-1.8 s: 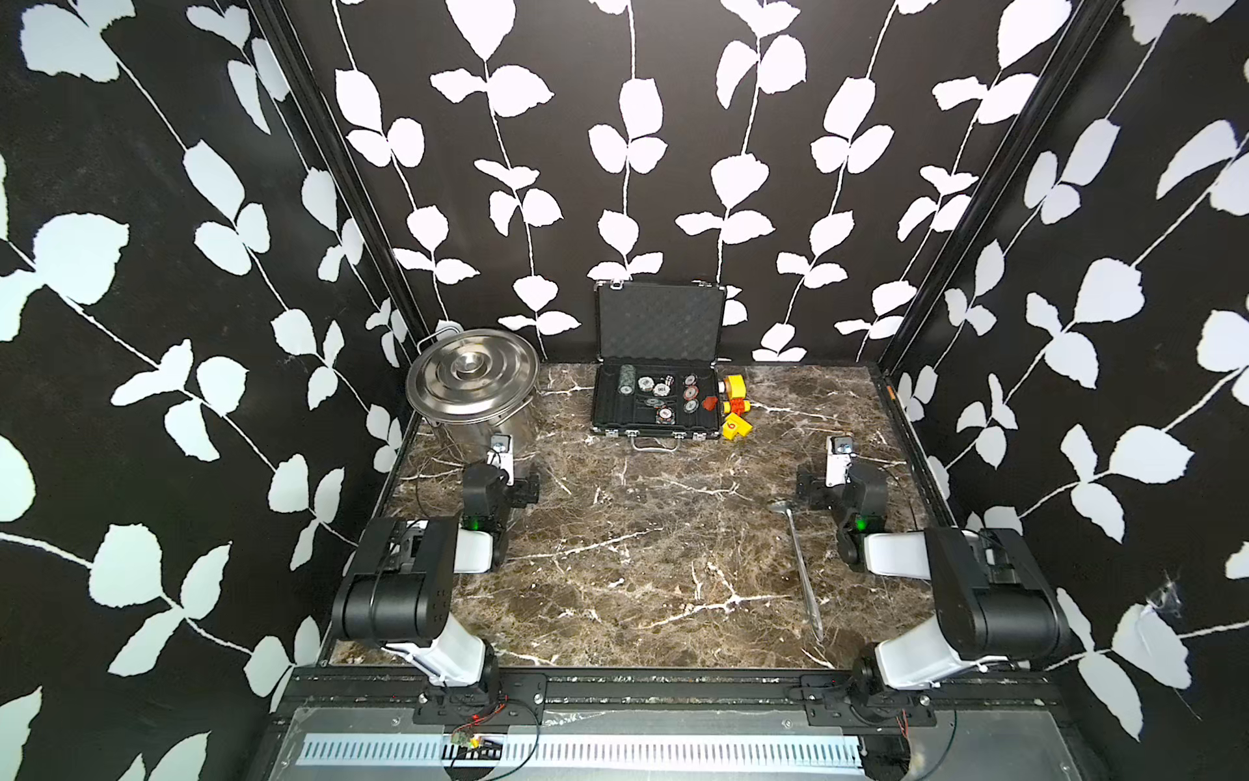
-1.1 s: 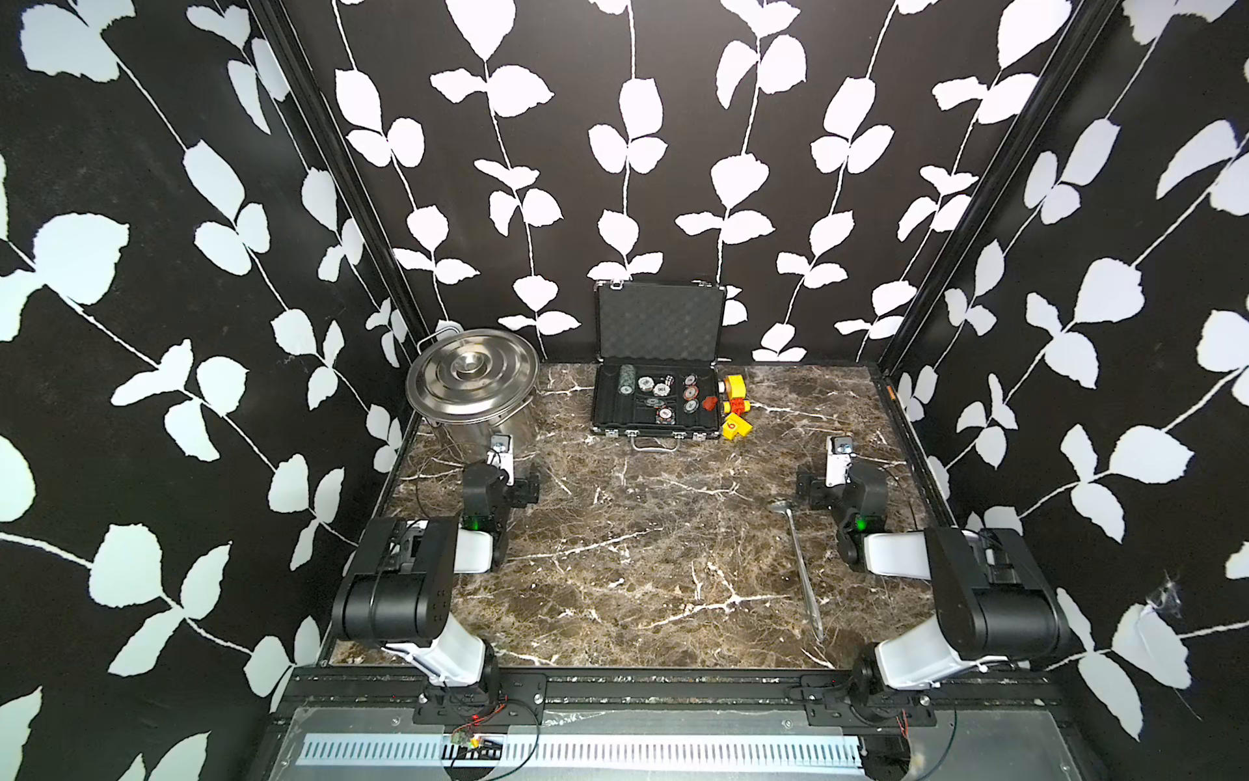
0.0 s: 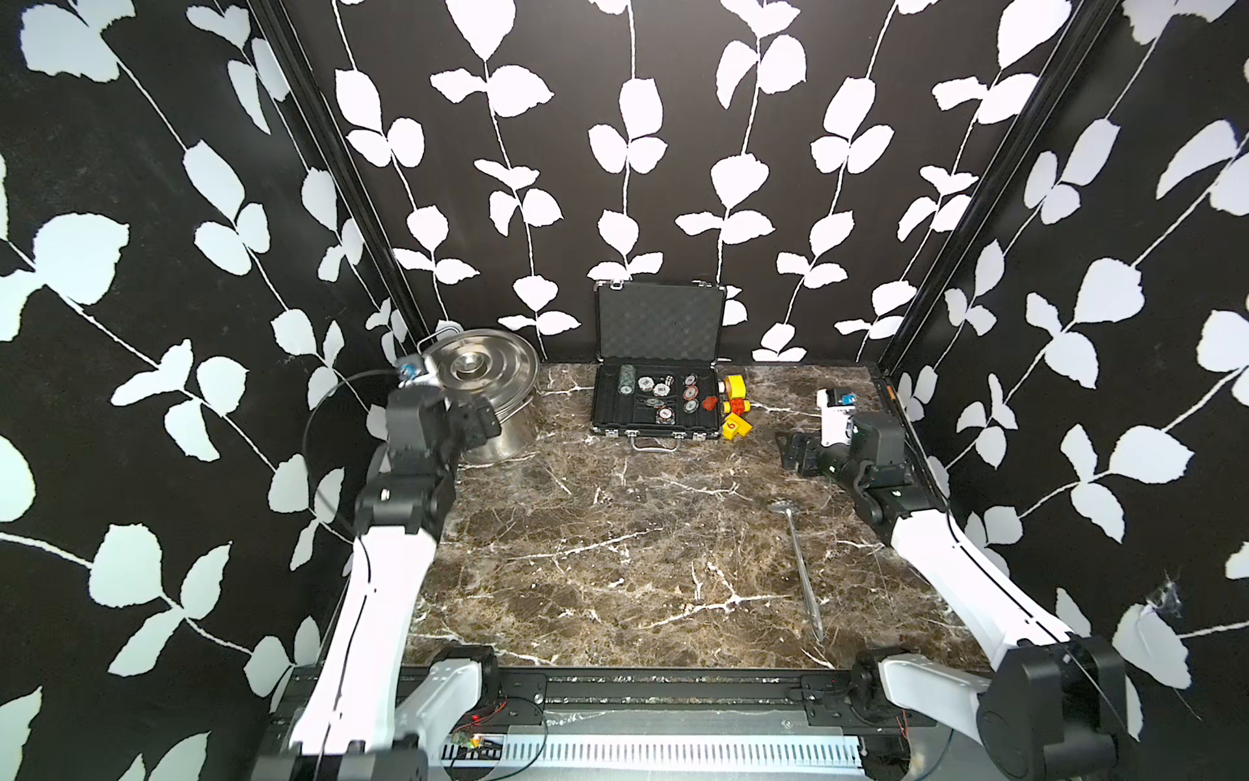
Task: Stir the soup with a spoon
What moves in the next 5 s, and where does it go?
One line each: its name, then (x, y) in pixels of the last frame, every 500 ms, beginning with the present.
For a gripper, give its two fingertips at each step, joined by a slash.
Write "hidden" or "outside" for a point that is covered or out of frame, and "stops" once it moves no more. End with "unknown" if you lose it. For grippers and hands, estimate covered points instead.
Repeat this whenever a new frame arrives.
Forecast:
steel stock pot: (478, 396) (478, 396) (478, 396) (478, 396) (470, 408) (505, 437) (601, 476) (668, 501) (682, 504) stops
round steel lid: (472, 373) (472, 373) (472, 373) (472, 373) (464, 384) (501, 412) (600, 453) (669, 483) (683, 490) stops
robot's left gripper: (428, 414)/(484, 397) (515, 398)/(541, 405) (510, 407)/(524, 413) (510, 413)/(520, 418) (515, 413)/(518, 415) (561, 449)/(563, 450) (671, 508)/(673, 509) (742, 569)/(745, 573) (727, 505)/(760, 553) (663, 440)/(706, 478) (673, 462)/(711, 499)
robot's right gripper: (778, 435)/(816, 434) (766, 451)/(799, 449) (766, 453)/(800, 453) (767, 454)/(800, 454) (770, 451)/(803, 451) (772, 448)/(806, 450) (779, 443)/(814, 447) (793, 447)/(831, 451) stops

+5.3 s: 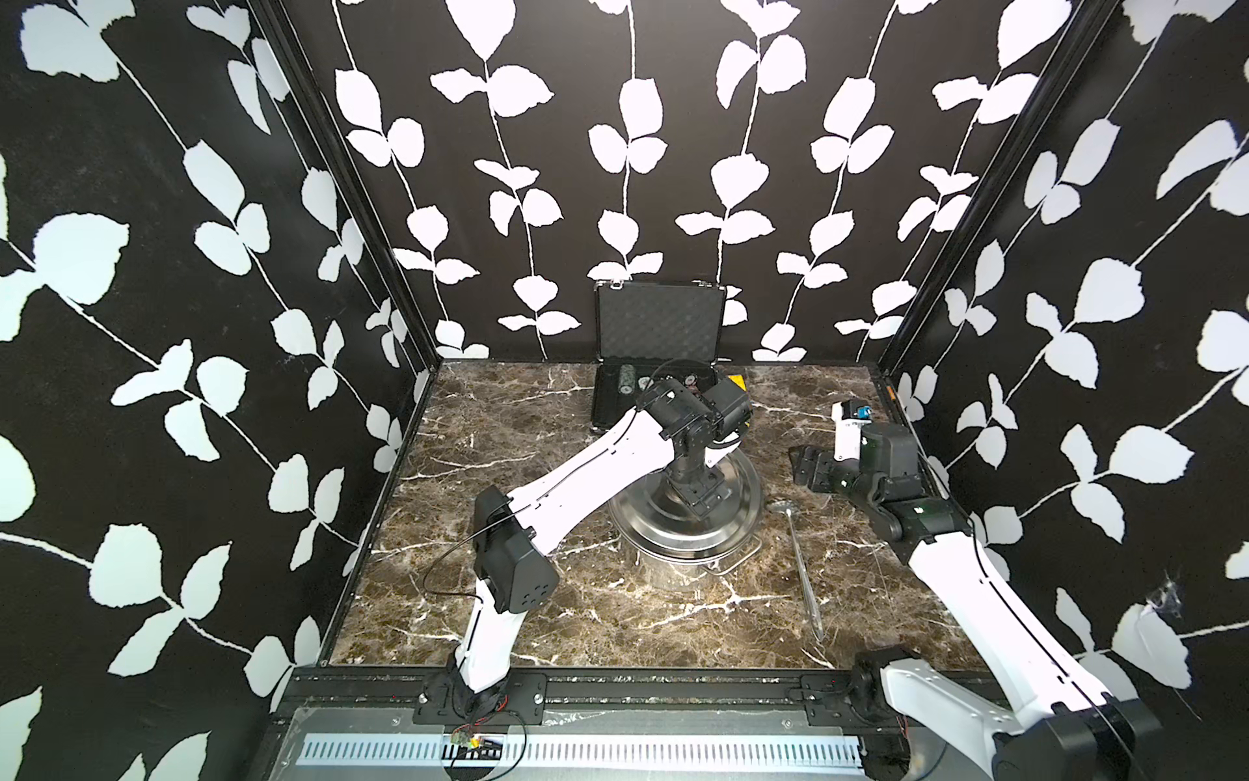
round steel lid: (687, 496) (687, 496) (687, 496) (687, 496) (687, 494) (679, 483) (637, 447) (531, 463) (502, 496) (514, 505) (517, 503)
robot's left gripper: (670, 470)/(706, 506) (663, 465)/(697, 495) (668, 468)/(697, 493) (672, 474)/(693, 492) (673, 473)/(694, 492) (677, 467)/(699, 484) (636, 427)/(661, 442) (480, 456)/(510, 453) (492, 501)/(516, 491) (505, 505)/(528, 495) (506, 503)/(535, 492)

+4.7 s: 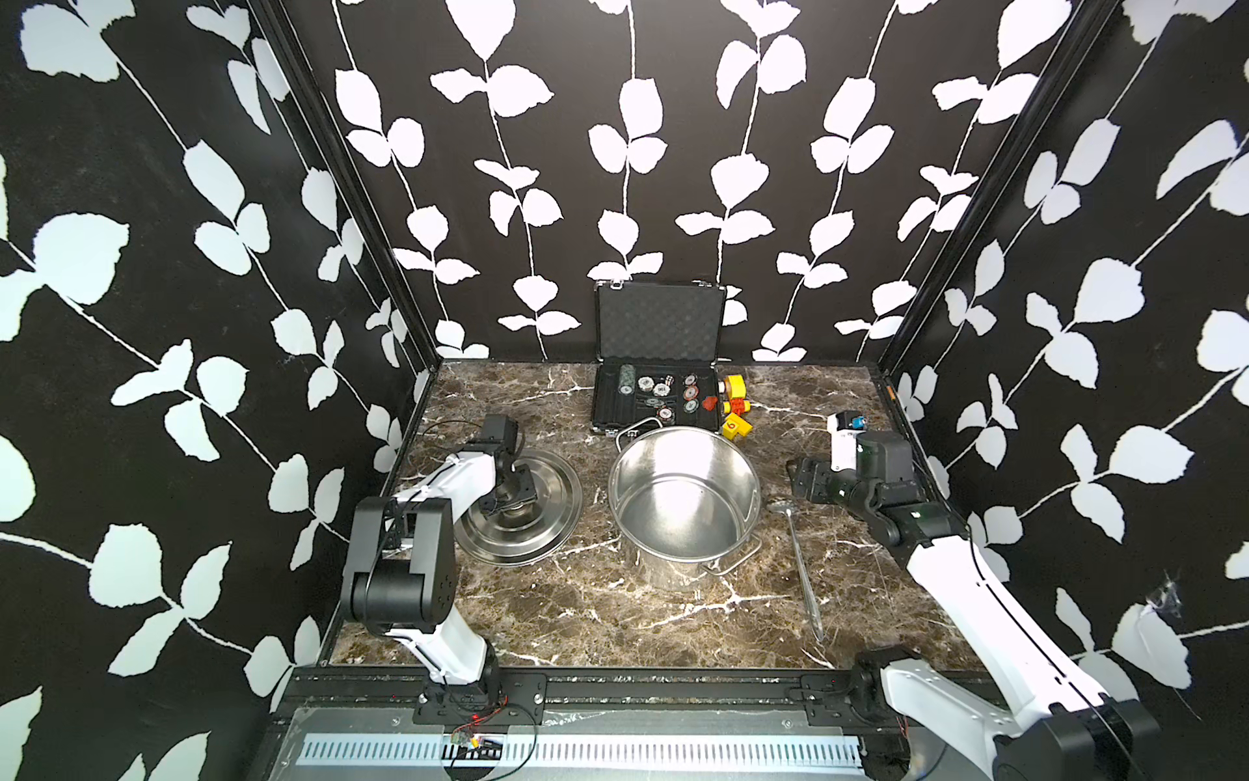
long metal ladle: (800, 564) (800, 564) (800, 564) (800, 564) (800, 564) (798, 560) (800, 532) (801, 503) (797, 491) (789, 489) (763, 492)
robot's left gripper: (507, 505)/(530, 496) (504, 501)/(544, 487) (471, 445)/(521, 429) (480, 410)/(533, 407) (504, 409)/(551, 417) (572, 414)/(609, 438) (690, 468)/(694, 521) (790, 562)/(764, 579) (817, 571)/(795, 577) (817, 570)/(817, 570) (825, 531)/(825, 531)
robot's right gripper: (787, 464)/(824, 468) (784, 473)/(822, 478) (778, 520)/(814, 529) (779, 551)/(811, 563) (785, 555)/(800, 559) (791, 554)/(794, 554) (814, 511)/(818, 512) (797, 486)/(800, 487) (781, 492)/(785, 493) (781, 495)/(784, 496) (772, 482)/(797, 482)

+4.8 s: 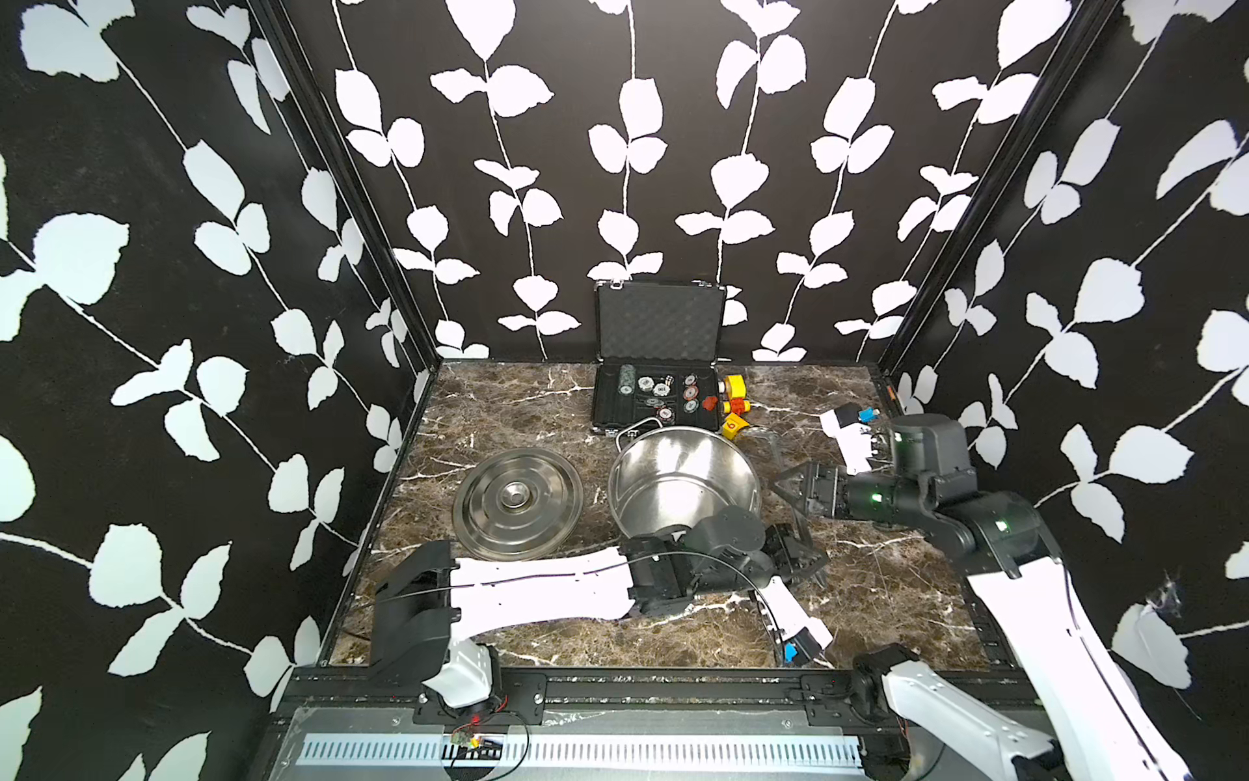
long metal ladle: (784, 488) (731, 499) (686, 510) (671, 519) (647, 504) (669, 476) (707, 483) (717, 511) (681, 533) (642, 523) (671, 514)
robot's left gripper: (828, 560)/(828, 560) (752, 444)/(752, 445) (735, 469)/(735, 470) (718, 480)/(718, 480) (666, 447)/(667, 447) (684, 409)/(685, 409) (749, 420)/(749, 420) (762, 484)/(762, 484) (730, 517)/(730, 517) (667, 471)/(667, 471) (662, 418)/(662, 418)
robot's right gripper: (770, 482)/(797, 488) (772, 481)/(787, 473) (764, 470)/(785, 465) (762, 466)/(786, 461) (771, 462)/(807, 462) (789, 467)/(835, 474) (792, 468)/(838, 475) (790, 468)/(836, 476) (781, 468)/(826, 475) stops

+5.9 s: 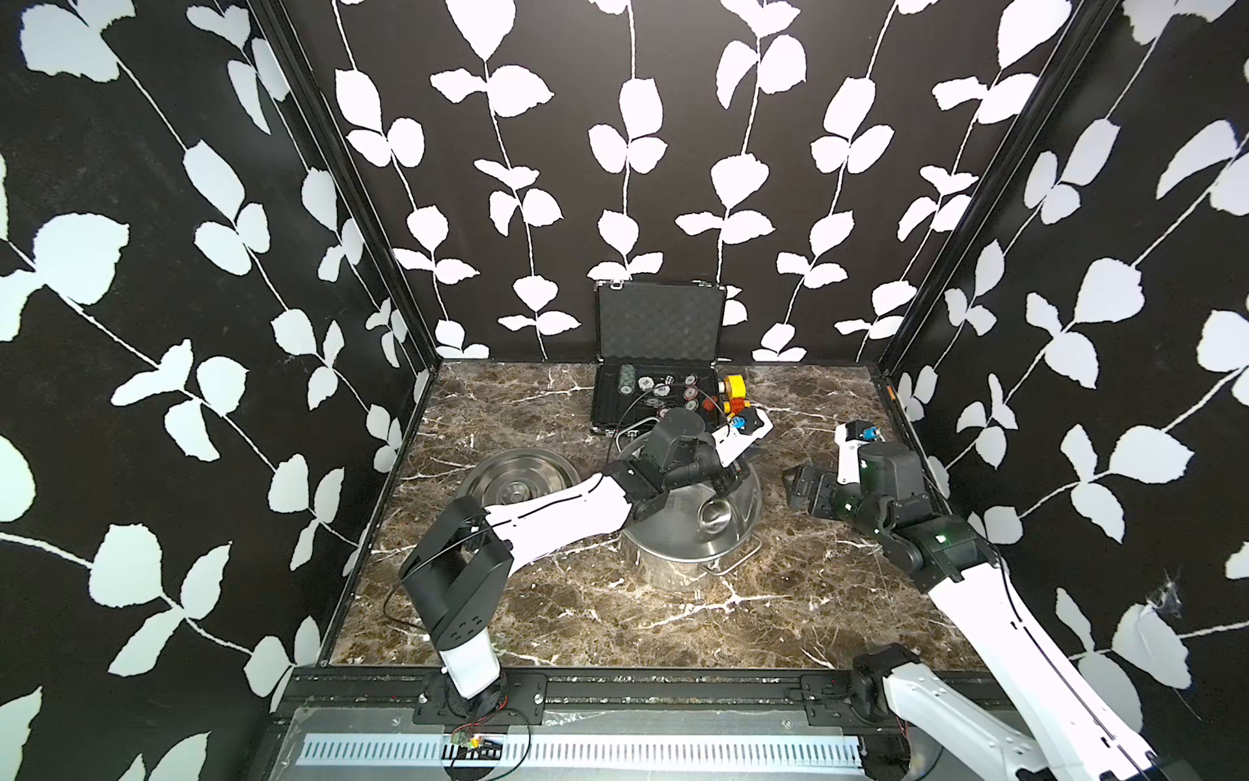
long metal ladle: (724, 498) (717, 526) (682, 531) (647, 511) (653, 481) (677, 462) (726, 486) (727, 512) (697, 524) (689, 497) (680, 469)
robot's left gripper: (764, 449)/(764, 449) (765, 502)/(765, 502) (729, 510)/(729, 510) (667, 470)/(668, 470) (655, 425)/(655, 425) (702, 406)/(702, 406) (765, 439)/(765, 439) (777, 484)/(777, 484) (737, 507)/(737, 507) (671, 461)/(671, 462) (657, 420)/(657, 420)

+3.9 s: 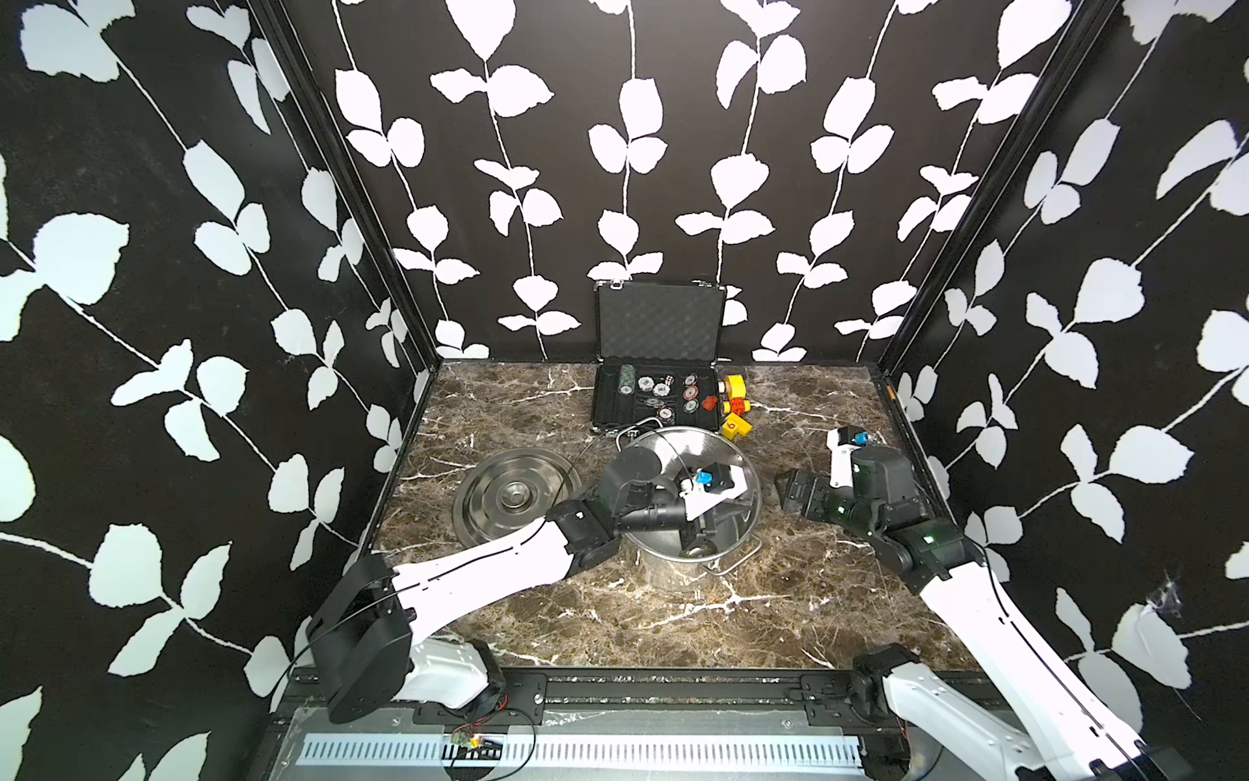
long metal ladle: (699, 529) (690, 502) (682, 475) (682, 460) (715, 495) (710, 521) (668, 516) (666, 498) (695, 483) (723, 478) (729, 515)
robot's left gripper: (749, 506)/(749, 506) (680, 469)/(680, 470) (649, 428)/(649, 428) (703, 401)/(703, 401) (772, 449)/(772, 449) (763, 508)/(763, 508) (703, 489)/(703, 489) (648, 436)/(648, 436) (685, 399)/(685, 399) (764, 433)/(764, 433) (775, 505)/(775, 505)

